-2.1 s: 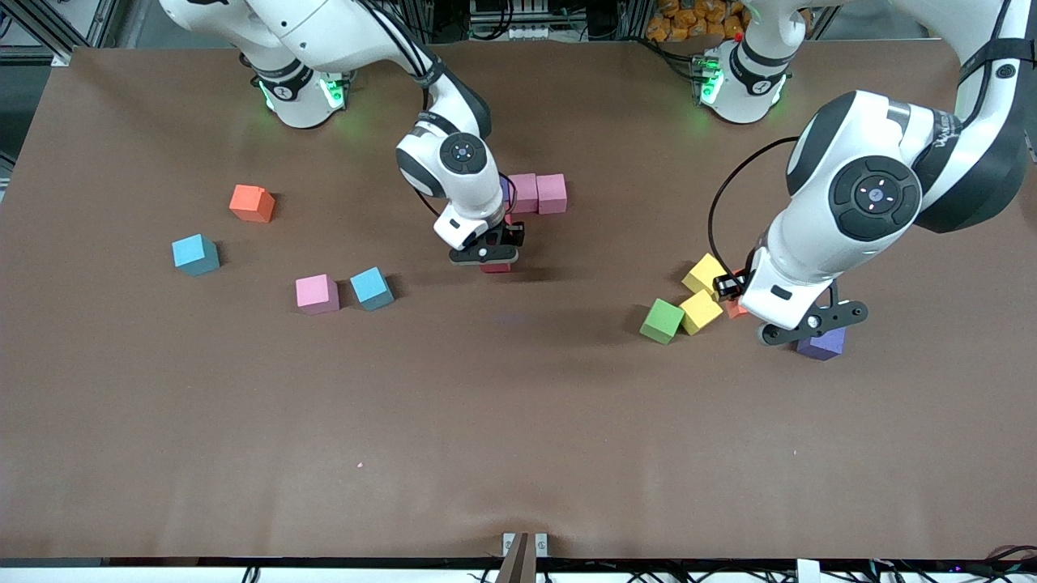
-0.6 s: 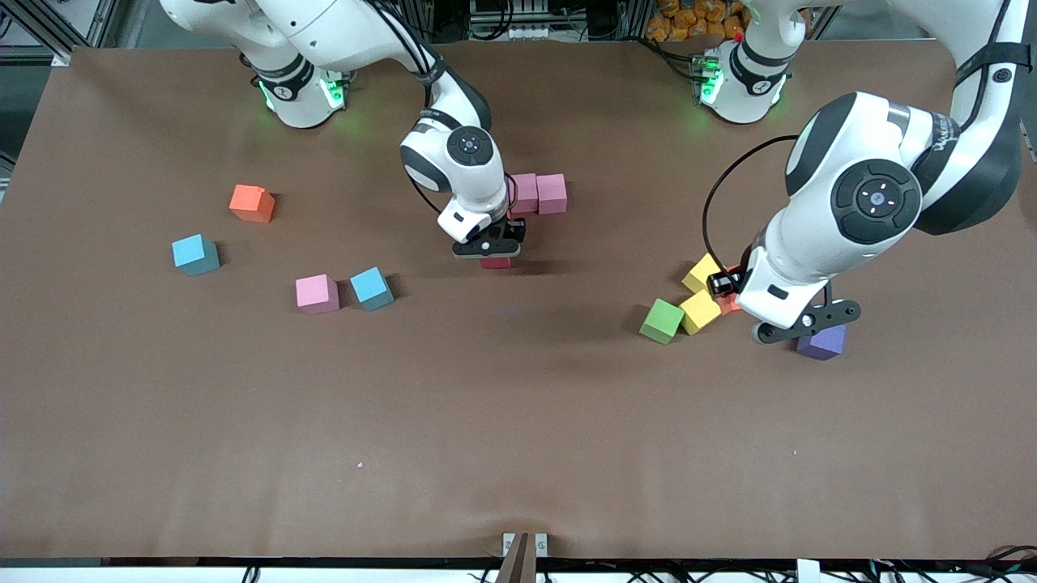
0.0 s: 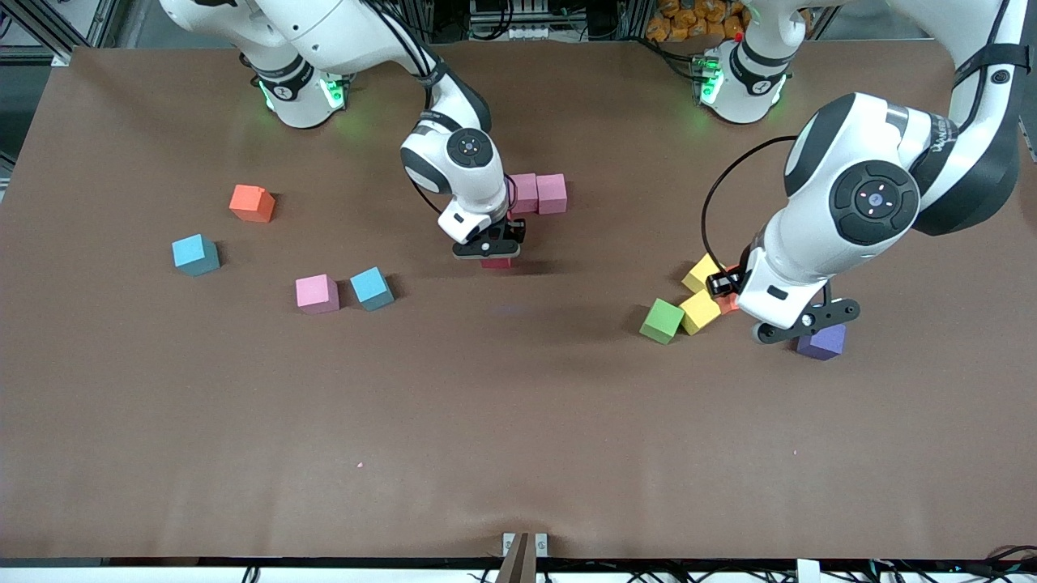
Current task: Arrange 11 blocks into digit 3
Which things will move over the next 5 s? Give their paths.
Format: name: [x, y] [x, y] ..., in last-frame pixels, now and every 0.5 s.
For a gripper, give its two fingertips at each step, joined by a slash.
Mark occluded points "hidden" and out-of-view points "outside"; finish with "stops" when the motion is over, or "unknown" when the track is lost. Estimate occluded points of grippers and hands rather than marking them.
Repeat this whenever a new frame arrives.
orange block: [729, 295] [724, 292] [690, 277] [655, 272] [620, 268] [606, 269] [597, 266] [593, 266] [576, 259] [555, 251] [545, 253]
light blue block: [371, 288] [371, 288] [371, 288] [371, 288] [371, 288] [371, 288] [374, 290] [374, 290] [378, 290] [379, 297] [399, 306]
robot's left gripper: [722, 292]/[753, 282] [719, 291]/[750, 280] [682, 279]/[709, 263] [637, 274]/[657, 254] [603, 273]/[618, 251] [597, 275]/[607, 251] [592, 275]/[598, 250] [590, 278]/[594, 253] [573, 273]/[573, 249] [552, 261]/[551, 238] [543, 265]/[541, 243]
robot's right gripper: [482, 250]/[508, 248] [477, 249]/[514, 247] [470, 254]/[512, 253] [376, 302]/[421, 301] [338, 310]/[381, 300] [356, 302]/[396, 283] [348, 303]/[385, 281] [352, 298]/[388, 277] [362, 297]/[388, 282] [364, 302]/[385, 290] [377, 313]/[401, 302]

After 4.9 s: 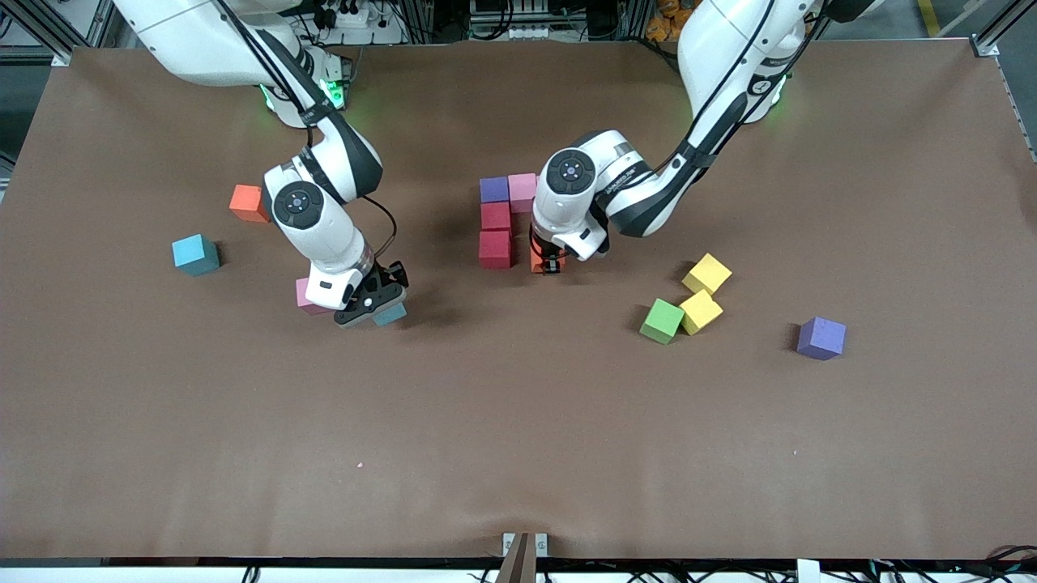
orange block: [548, 254] [539, 251] [536, 252] [532, 253] [530, 255] stops
light blue block: [386, 306] [435, 306] [459, 301] [475, 298] [475, 299] [477, 299] [477, 299] [468, 304] [462, 310] [465, 310] [478, 301]
robot's left gripper: [546, 267]/[544, 244] [538, 263]/[535, 241] [533, 263]/[529, 241] [530, 266]/[527, 244] [528, 268]/[525, 246] [527, 268]/[524, 247] [526, 268]/[523, 247] [523, 267]/[520, 246] [523, 269]/[521, 241] [524, 268]/[523, 231] [557, 269]/[558, 230]
robot's right gripper: [372, 310]/[395, 299] [424, 308]/[449, 300] [457, 299]/[482, 295] [466, 301]/[490, 299] [463, 301]/[487, 302] [468, 300]/[493, 301] [470, 298]/[494, 300] [453, 306]/[477, 307] [450, 308]/[474, 309] [452, 310]/[476, 311] [464, 302]/[488, 303]

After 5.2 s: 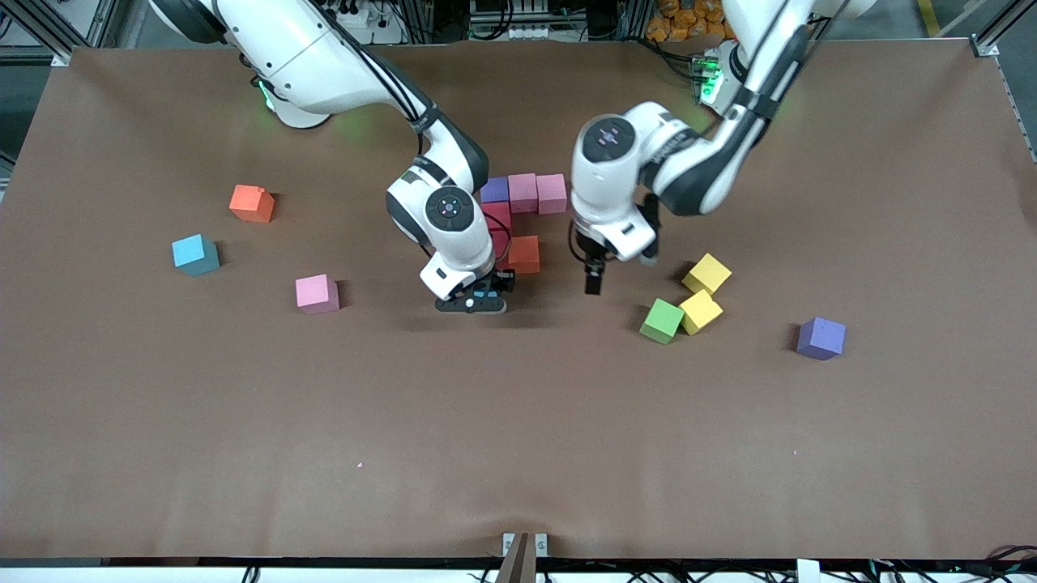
robot's left gripper: [590, 289]/[592, 248] [644, 315]/[651, 273] [654, 326]/[665, 284] [662, 337]/[675, 295] [670, 343]/[683, 300] [673, 347]/[686, 303] [678, 349]/[692, 306] [675, 345]/[689, 303] [663, 339]/[677, 299] [657, 338]/[672, 298] [650, 337]/[665, 298]
robot's right gripper: [472, 295]/[497, 295] [480, 289]/[504, 287] [478, 288]/[502, 286] [480, 285]/[504, 284] [482, 283]/[506, 281] [484, 281]/[507, 279] [484, 280]/[508, 277] [482, 277]/[512, 274] [476, 277]/[516, 274] [456, 300]/[500, 297] [363, 330]/[410, 324]

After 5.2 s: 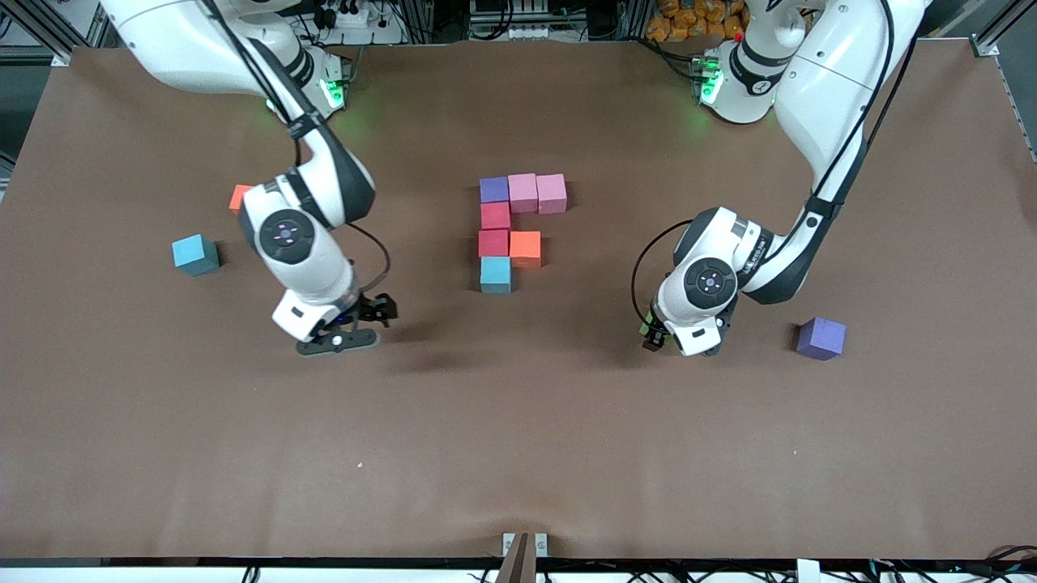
green block: [659, 321] [660, 320] [647, 314] [623, 299] [589, 276] [574, 266] [565, 261] [564, 259] [562, 258] [558, 253] [556, 252]
pink block: hidden [316, 293] [317, 293] [318, 294] [324, 301] [383, 311] [456, 321] [486, 316] [499, 305] stops
robot's left gripper: [650, 337]/[665, 299] [656, 333]/[664, 309] [648, 328]/[654, 305] [614, 307]/[618, 283] [585, 284]/[585, 260] [573, 271]/[571, 249] [563, 269]/[560, 247] [560, 271]/[556, 248] [560, 268]/[556, 246] stops
robot's right gripper: [338, 331]/[385, 324] [288, 313]/[333, 303] [292, 299]/[333, 289] [294, 297]/[333, 287] [305, 299]/[331, 292] [342, 315]/[370, 308] [435, 321]/[463, 318] [472, 317]/[498, 314] [483, 303]/[509, 302] [482, 302]/[508, 301] [475, 301]/[516, 299]

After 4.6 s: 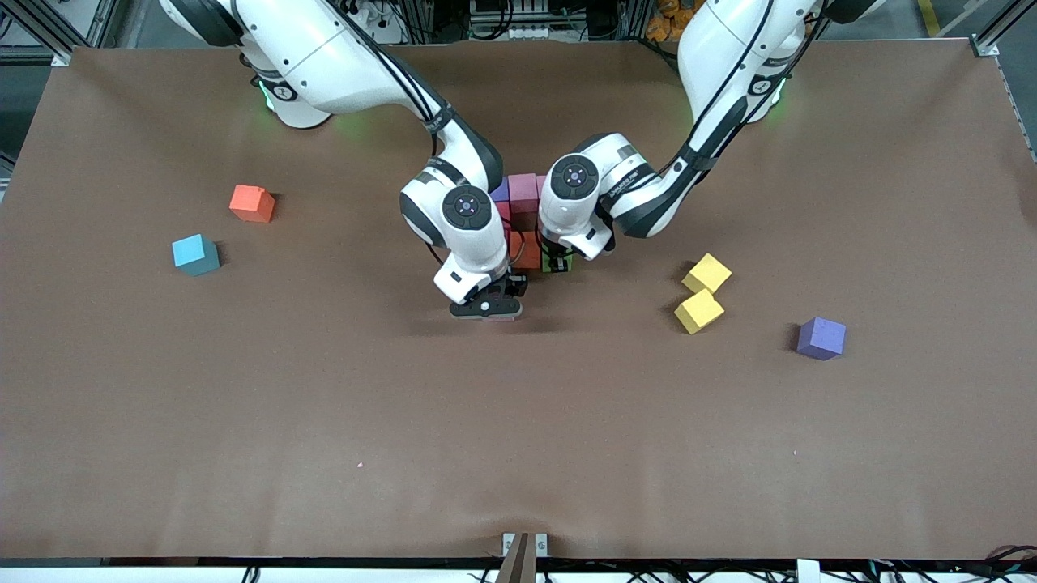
robot's left gripper: [553, 264]/[550, 242] [553, 264]/[550, 242] [550, 265]/[546, 234] [550, 270]/[545, 231] [561, 271]/[558, 230] [626, 306]/[622, 262] [704, 330]/[695, 285] [698, 326]/[691, 283] [711, 338]/[697, 296] [708, 336]/[692, 295] [703, 329]/[690, 289]
robot's right gripper: [483, 302]/[508, 301] [474, 301]/[517, 299] [412, 307]/[461, 309] [260, 292]/[318, 295] [123, 250]/[188, 255] [31, 221]/[104, 225] [36, 217]/[108, 221] [44, 223]/[115, 226] [44, 224]/[115, 227] [52, 232]/[121, 234] [52, 251]/[120, 254]

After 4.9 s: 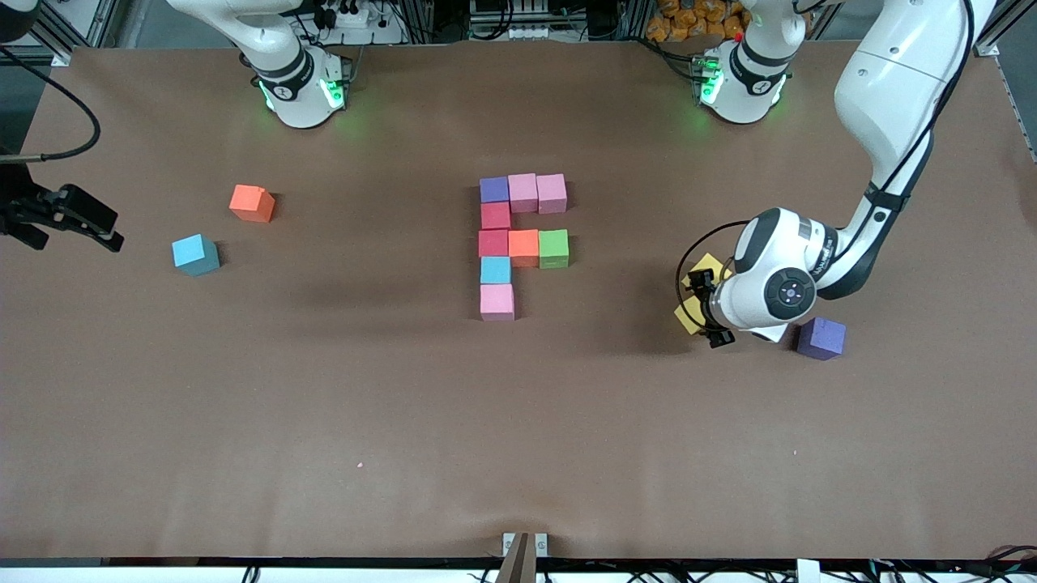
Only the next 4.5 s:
yellow block: [698, 311] [695, 309] [693, 312] [654, 319] [616, 322] [580, 320] [554, 315] [544, 311] [538, 306] [532, 303]
robot's left gripper: [705, 331]/[691, 291] [700, 326]/[689, 290] [696, 326]/[689, 301] [653, 334]/[650, 308] [613, 339]/[613, 312] [574, 333]/[577, 307] [545, 330]/[547, 304] [542, 326]/[540, 301] [534, 318]/[533, 293] [531, 318]/[530, 294]
robot's right gripper: [49, 244]/[118, 246] [58, 262]/[126, 264] [67, 267]/[134, 268] [75, 270]/[141, 269] [74, 269]/[141, 268] [66, 269]/[133, 269] [55, 267]/[122, 268] stops

